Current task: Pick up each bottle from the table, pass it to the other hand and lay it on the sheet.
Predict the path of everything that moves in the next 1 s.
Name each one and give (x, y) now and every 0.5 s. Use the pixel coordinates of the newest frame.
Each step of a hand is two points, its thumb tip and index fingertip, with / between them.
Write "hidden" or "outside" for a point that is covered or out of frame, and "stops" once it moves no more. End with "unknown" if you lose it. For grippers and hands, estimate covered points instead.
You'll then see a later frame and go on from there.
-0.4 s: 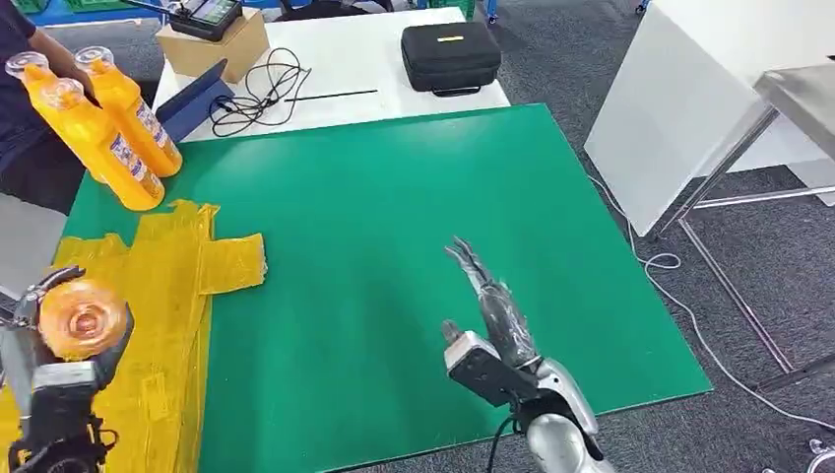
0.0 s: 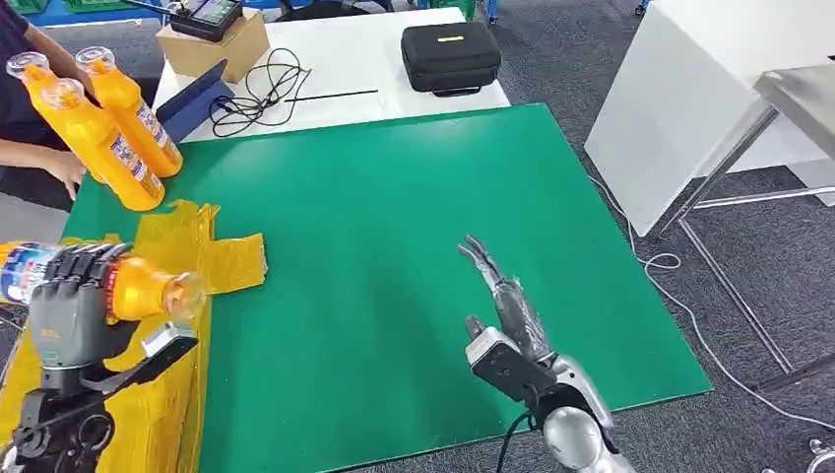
orange drink bottle: (89, 282) (132, 299) (158, 327)
left robot hand: (128, 302)/(128, 248) (164, 318)/(175, 272) (185, 340)/(190, 295)

